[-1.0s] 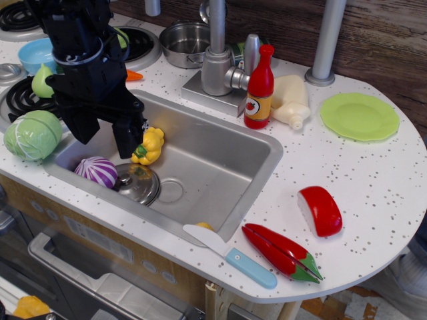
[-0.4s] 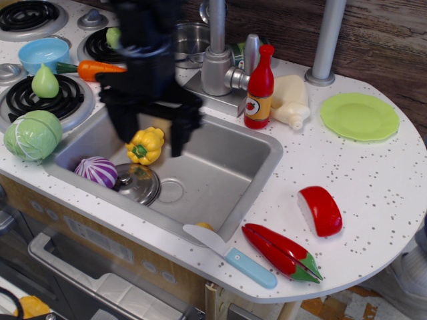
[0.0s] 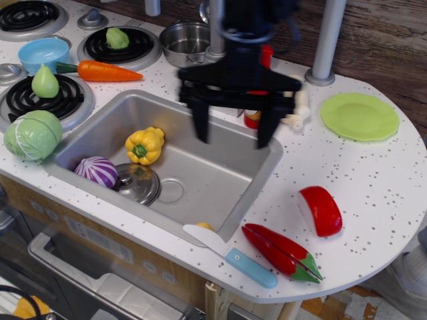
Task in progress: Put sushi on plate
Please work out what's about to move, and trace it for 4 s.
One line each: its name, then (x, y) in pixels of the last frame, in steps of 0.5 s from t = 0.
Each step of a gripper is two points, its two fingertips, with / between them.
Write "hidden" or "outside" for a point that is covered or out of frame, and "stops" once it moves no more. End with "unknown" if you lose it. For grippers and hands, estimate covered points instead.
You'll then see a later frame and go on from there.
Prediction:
red and white sushi: (320, 211) (320, 211) (320, 211) (321, 211) (324, 210) (319, 199) (333, 168) (346, 137) (354, 111)
black robot gripper: (204, 142)/(262, 147) (278, 175)/(333, 176) (308, 201)/(360, 201) (304, 218)/(353, 216) (305, 221)/(344, 219) (300, 209)/(337, 208) (313, 177)/(350, 179) (326, 144)/(362, 149) (334, 116)/(368, 123)

